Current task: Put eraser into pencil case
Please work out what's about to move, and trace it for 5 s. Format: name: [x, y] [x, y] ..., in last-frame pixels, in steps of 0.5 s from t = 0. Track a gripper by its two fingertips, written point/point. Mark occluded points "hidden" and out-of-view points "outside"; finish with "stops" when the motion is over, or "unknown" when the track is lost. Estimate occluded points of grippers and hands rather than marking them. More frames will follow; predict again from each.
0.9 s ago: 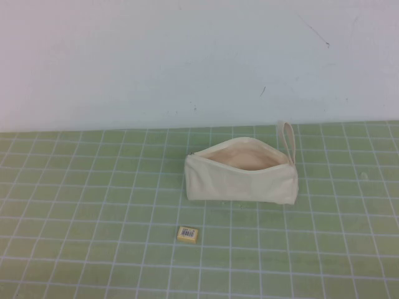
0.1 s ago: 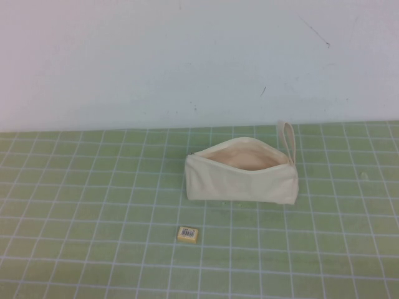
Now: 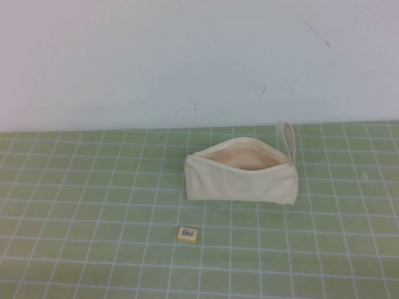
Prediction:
robot's left gripper: outside outside outside outside outside outside outside [40, 212]/[40, 212] [151, 223]/[151, 223] [173, 223]/[196, 232] [179, 234]/[201, 243]

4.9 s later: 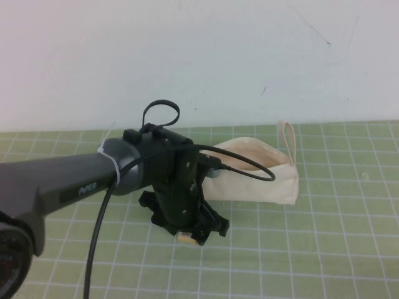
small yellow eraser: [188, 236] [197, 229] [203, 225] hidden hidden hidden hidden hidden hidden hidden hidden
robot's left gripper: [179, 231]/[202, 240] [182, 239]/[197, 245] [215, 170]/[232, 175] [232, 136]/[254, 143] [223, 36]/[224, 36] outside [24, 203]/[24, 203] [52, 290]/[52, 291] [5, 291]/[5, 291] outside outside

